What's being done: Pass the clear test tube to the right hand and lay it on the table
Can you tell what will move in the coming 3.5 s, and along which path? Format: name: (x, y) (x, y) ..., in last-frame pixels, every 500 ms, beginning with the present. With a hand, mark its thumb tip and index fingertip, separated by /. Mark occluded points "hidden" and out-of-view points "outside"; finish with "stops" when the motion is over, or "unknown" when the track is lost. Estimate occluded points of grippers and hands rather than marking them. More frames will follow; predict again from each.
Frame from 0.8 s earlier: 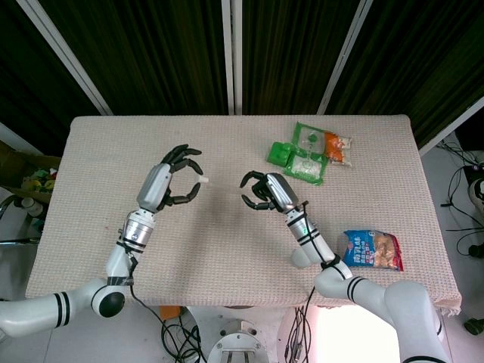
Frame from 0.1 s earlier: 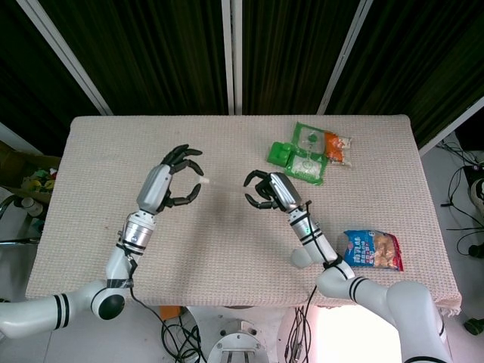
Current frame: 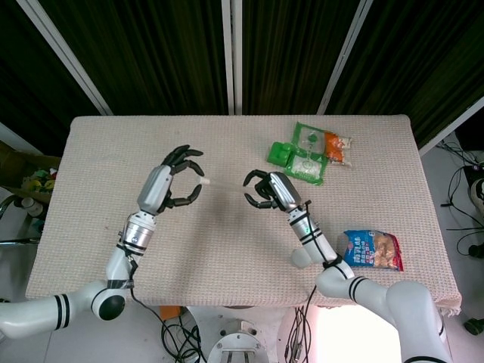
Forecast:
clear test tube with white cap: (240, 188) (240, 188) (240, 188) (241, 188) (240, 188) (238, 189) (235, 198) (235, 200)
left robot hand: (200, 185)/(203, 175) (201, 185)/(204, 176) (202, 185)/(205, 176) (203, 185)/(206, 175) (198, 185)/(203, 166) (182, 183)/(184, 153) (169, 185)/(169, 155) (138, 187)/(139, 157)
right robot hand: (245, 194)/(244, 185) (242, 194)/(241, 185) (240, 193)/(239, 184) (239, 192)/(237, 184) (240, 194)/(239, 185) (241, 194)/(240, 186) (241, 203)/(237, 187) (265, 197)/(261, 165)

